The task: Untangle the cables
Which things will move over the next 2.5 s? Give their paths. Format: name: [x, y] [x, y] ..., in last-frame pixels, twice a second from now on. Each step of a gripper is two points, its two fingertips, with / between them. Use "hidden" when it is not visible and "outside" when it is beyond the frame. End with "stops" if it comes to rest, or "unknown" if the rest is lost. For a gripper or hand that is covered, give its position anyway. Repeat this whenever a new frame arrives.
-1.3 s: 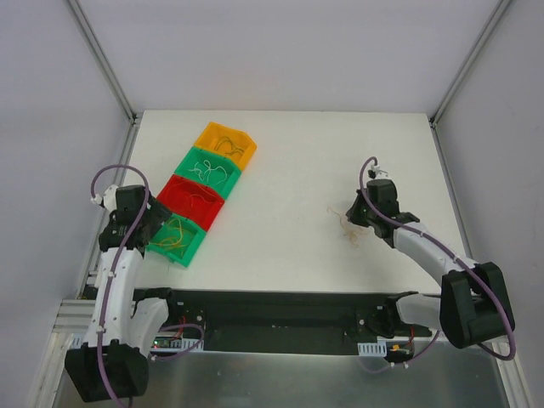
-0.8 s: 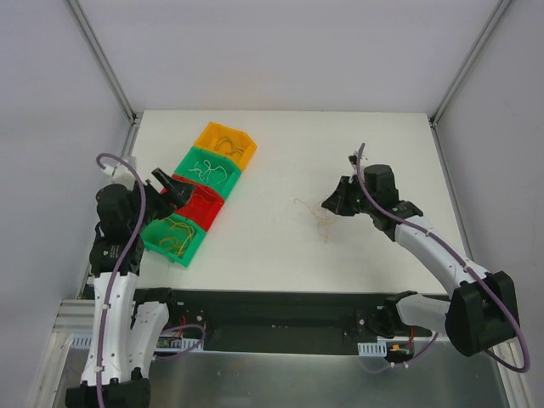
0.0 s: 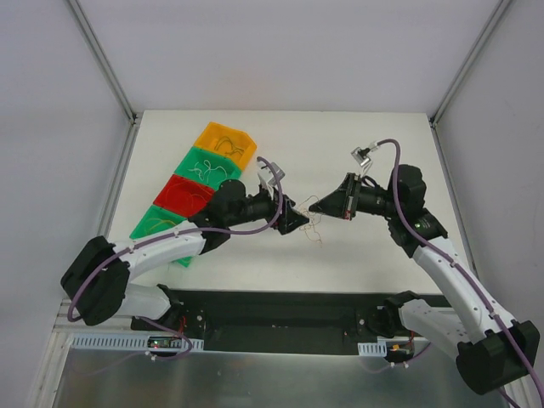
thin yellow cable: [311, 219] [260, 201] [188, 229] [178, 235] stops
robot's left gripper: [297, 204]/[309, 217] [268, 200]/[268, 200] [159, 226]/[159, 226] [163, 236]/[163, 236] [157, 238]/[178, 222] [163, 208]/[189, 198]
robot's right gripper: [310, 208]/[310, 208] [313, 202]/[326, 202] [326, 202]/[347, 202] [328, 204]/[350, 203] [328, 207]/[350, 207] [330, 209]/[352, 208]

